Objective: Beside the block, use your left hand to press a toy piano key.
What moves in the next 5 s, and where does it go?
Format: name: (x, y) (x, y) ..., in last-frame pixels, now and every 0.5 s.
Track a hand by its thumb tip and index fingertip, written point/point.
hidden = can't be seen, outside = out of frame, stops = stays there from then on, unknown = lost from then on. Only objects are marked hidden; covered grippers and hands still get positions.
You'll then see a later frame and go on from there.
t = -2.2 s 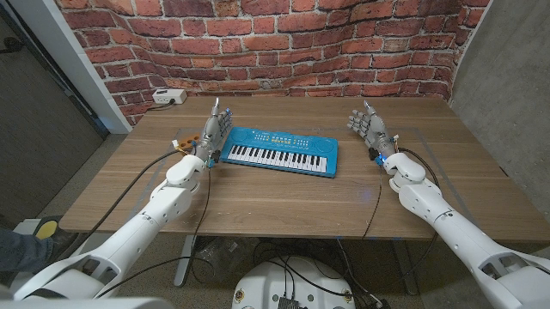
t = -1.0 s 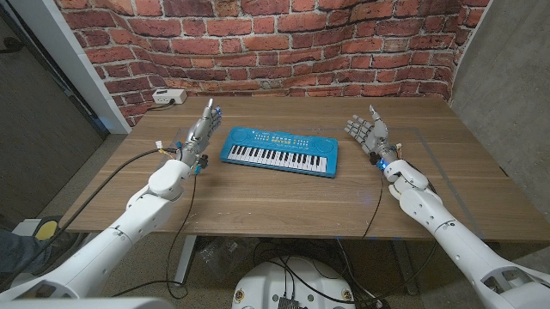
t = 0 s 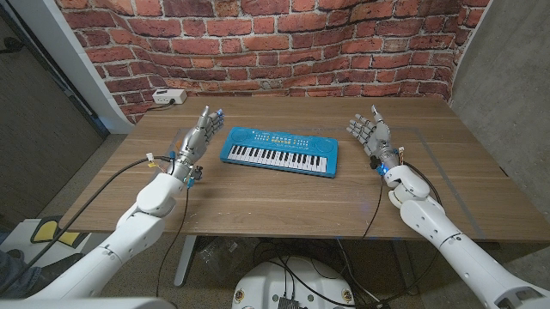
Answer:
left robot hand: (207, 106)/(220, 111) (212, 112)/(224, 112) (219, 115)/(225, 113) (226, 119)/(226, 114) (236, 124)/(228, 115) (247, 129)/(232, 116) (254, 133)/(235, 115) (258, 136)/(236, 114) (262, 138)/(237, 112) (264, 142)/(240, 117) (266, 146)/(243, 122)
right robot hand: (373, 106)/(357, 115) (377, 109)/(359, 117) (380, 109)/(361, 117) (383, 109)/(363, 117) stops

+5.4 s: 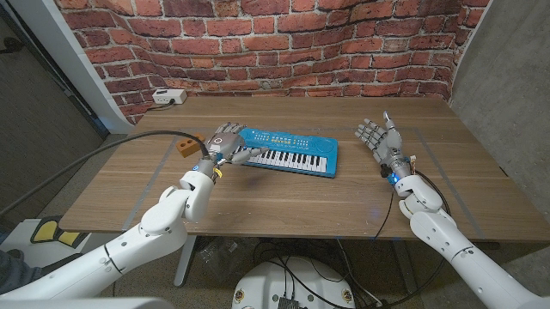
left robot hand: (267, 149)/(245, 125) (269, 153)/(246, 131) (269, 156)/(247, 134) (269, 158)/(248, 135) (270, 161)/(249, 136) (271, 163)/(250, 139) stops

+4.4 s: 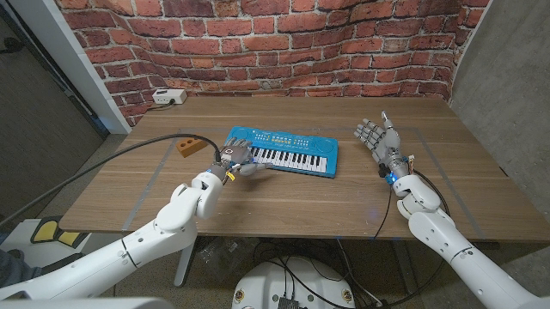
left robot hand: (272, 165)/(250, 142) (272, 165)/(250, 143) (272, 163)/(250, 141) (272, 160)/(251, 138) (273, 157)/(251, 135) (273, 154)/(253, 133) (270, 150)/(256, 132) (266, 142)/(255, 127) (258, 132)/(251, 122) (249, 122)/(245, 118) (239, 114)/(236, 115)

